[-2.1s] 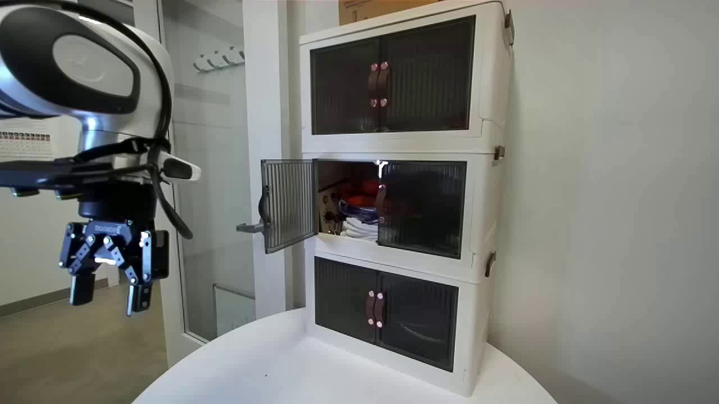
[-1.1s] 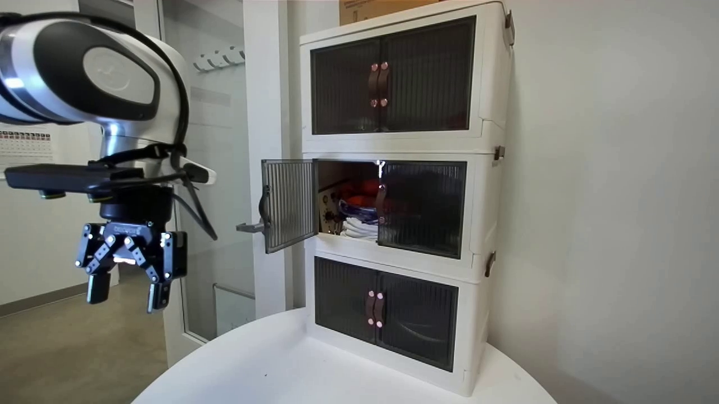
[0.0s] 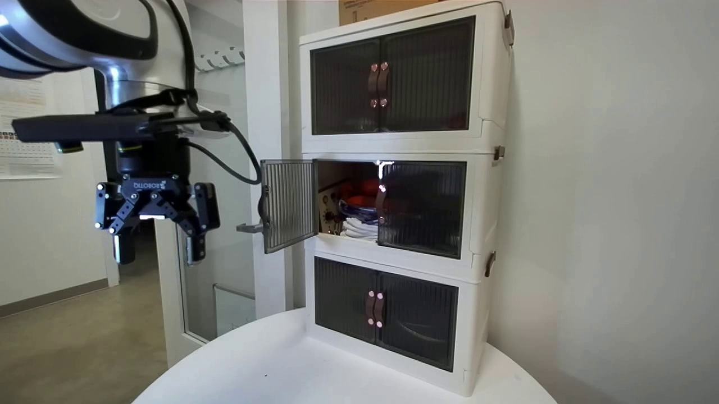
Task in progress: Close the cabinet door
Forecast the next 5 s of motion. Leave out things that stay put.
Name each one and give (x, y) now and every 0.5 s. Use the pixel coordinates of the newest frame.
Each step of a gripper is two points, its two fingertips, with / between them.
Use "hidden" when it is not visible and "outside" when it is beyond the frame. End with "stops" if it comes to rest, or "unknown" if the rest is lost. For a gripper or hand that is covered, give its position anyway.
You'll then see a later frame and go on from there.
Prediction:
smoky ribbed cabinet door with brown handle: (289, 204) (289, 204) (289, 204) (289, 204) (289, 204) (289, 204) (289, 204) (289, 204) (289, 204) (293, 205) (304, 206)
gripper: (195, 266)/(132, 265) (224, 222)/(171, 228) (230, 198)/(188, 212) (247, 179)/(215, 199) (253, 172)/(228, 194) (251, 174)/(229, 195) (247, 183)/(234, 195) (255, 182)/(254, 183) (270, 183)/(270, 183) (283, 184)/(283, 184) (296, 191)/(296, 192)

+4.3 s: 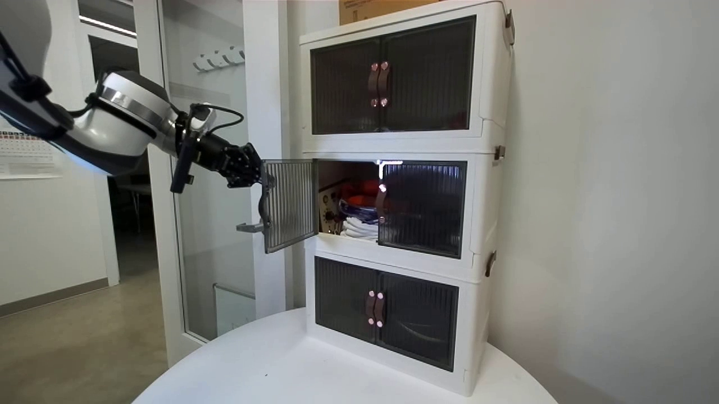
smoky ribbed cabinet door with brown handle: (289, 204) (299, 206) (309, 207) (319, 207) (328, 205) (334, 204) (340, 203) (344, 201) stops
gripper: (277, 184)/(277, 184) (289, 187)/(289, 187) (304, 196)/(304, 197) (319, 197)/(319, 198) (332, 186)/(332, 186) (344, 188)/(344, 188) (354, 180)/(354, 180) (365, 185)/(365, 185) (369, 189)/(368, 190) (369, 189)/(366, 193) (342, 199)/(323, 205)

